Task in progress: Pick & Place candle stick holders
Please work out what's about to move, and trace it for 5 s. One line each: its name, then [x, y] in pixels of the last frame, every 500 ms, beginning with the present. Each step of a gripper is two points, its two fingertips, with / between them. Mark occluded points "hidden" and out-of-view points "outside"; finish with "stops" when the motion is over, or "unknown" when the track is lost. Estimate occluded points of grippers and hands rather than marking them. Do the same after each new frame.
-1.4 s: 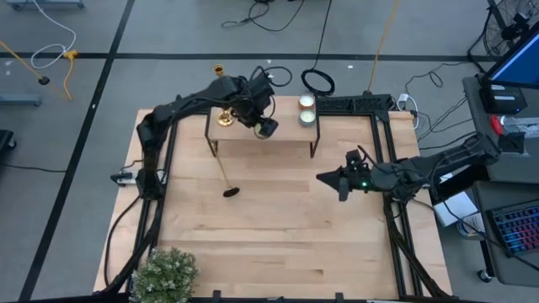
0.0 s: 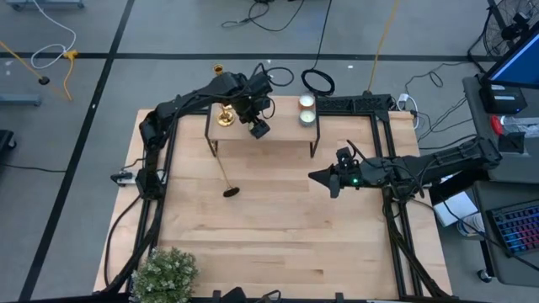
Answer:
robot's left gripper: [253, 122]/[261, 133] [253, 122]/[262, 133] [253, 121]/[262, 133] [251, 117]/[261, 130] [258, 106]/[270, 120] [245, 119]/[253, 135] [225, 136]/[240, 151] [219, 158]/[236, 173] [197, 181]/[211, 188] [200, 183]/[215, 190] [203, 184]/[217, 191]
robot's right gripper: [308, 175]/[308, 175] [308, 174]/[308, 174] [308, 174]/[308, 174] [308, 174]/[308, 174] [308, 174]/[308, 174] [303, 153]/[304, 148] [282, 140]/[284, 128] [269, 134]/[272, 118] [265, 125]/[271, 110] [261, 122]/[269, 108] [253, 126]/[262, 112]

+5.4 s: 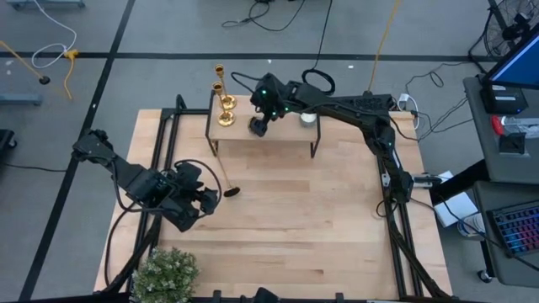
yellow candle in metal tin: [256, 125] [256, 125] [256, 125] [256, 125] [256, 125] [257, 125] [261, 125] [264, 125] [275, 125] [280, 125] [286, 124]
robot's right gripper: [250, 125]/[260, 111] [248, 127]/[258, 113] [250, 131]/[260, 117] [248, 129]/[257, 115] [250, 131]/[259, 117] [249, 128]/[259, 115] [253, 129]/[261, 118] [263, 134]/[271, 123] [273, 133]/[282, 122] [275, 135]/[285, 124] [280, 129]/[290, 119]

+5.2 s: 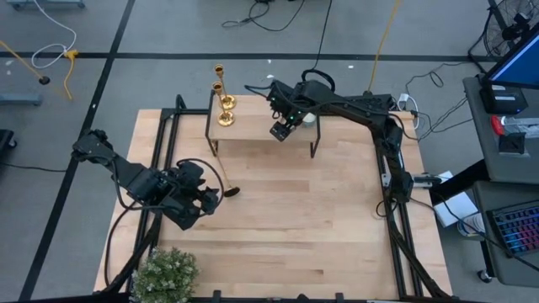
robot's right gripper: [282, 130]/[292, 119] [283, 131]/[293, 120] [285, 134]/[295, 123] [282, 134]/[292, 122] [282, 132]/[294, 118] [275, 120]/[286, 107] [276, 119]/[276, 118] [276, 120]/[276, 120] [279, 118]/[279, 118] [277, 118]/[277, 118] [278, 123]/[278, 123]

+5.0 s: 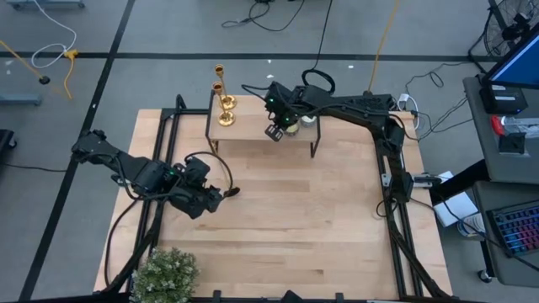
yellow candle in metal tin: [291, 128] [294, 129] [296, 129] [299, 130] [300, 130] [302, 131] [303, 132] stops
robot's right gripper: [278, 123]/[278, 123] [281, 125]/[281, 125] [284, 125]/[284, 125] [285, 124]/[285, 124] [285, 128]/[285, 128] [288, 131]/[288, 131] [290, 130]/[290, 130] [292, 129]/[292, 129] [291, 129]/[291, 129] [294, 131]/[294, 131] [295, 131]/[295, 131]

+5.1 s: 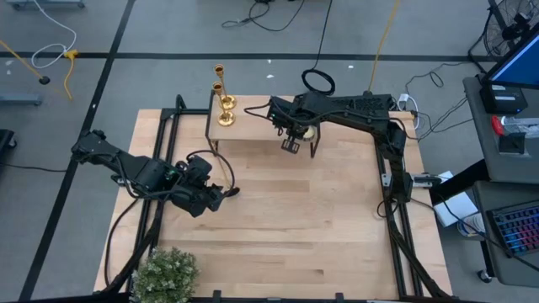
robot's right gripper: [295, 131]/[295, 131] [297, 130]/[297, 130] [297, 130]/[297, 130] [295, 136]/[295, 136] [296, 136]/[296, 136] [296, 136]/[296, 136] [296, 135]/[296, 135] [299, 134]/[299, 134] [299, 135]/[299, 135] [296, 134]/[296, 134] [288, 111]/[288, 111]

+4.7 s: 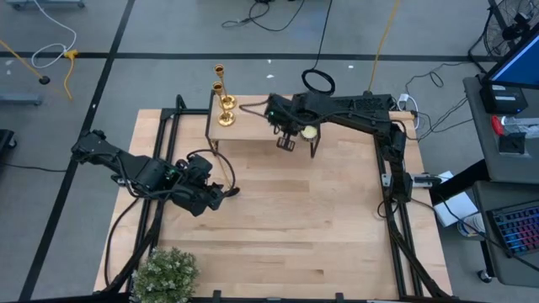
robot's right gripper: [289, 126]/[289, 126] [291, 103]/[291, 103] [292, 95]/[292, 95] [291, 100]/[291, 100] [296, 99]/[296, 99] [299, 101]/[299, 101] [296, 102]/[296, 102] [313, 105]/[313, 105] [320, 111]/[320, 111] [321, 126]/[321, 126] [333, 158]/[333, 158]

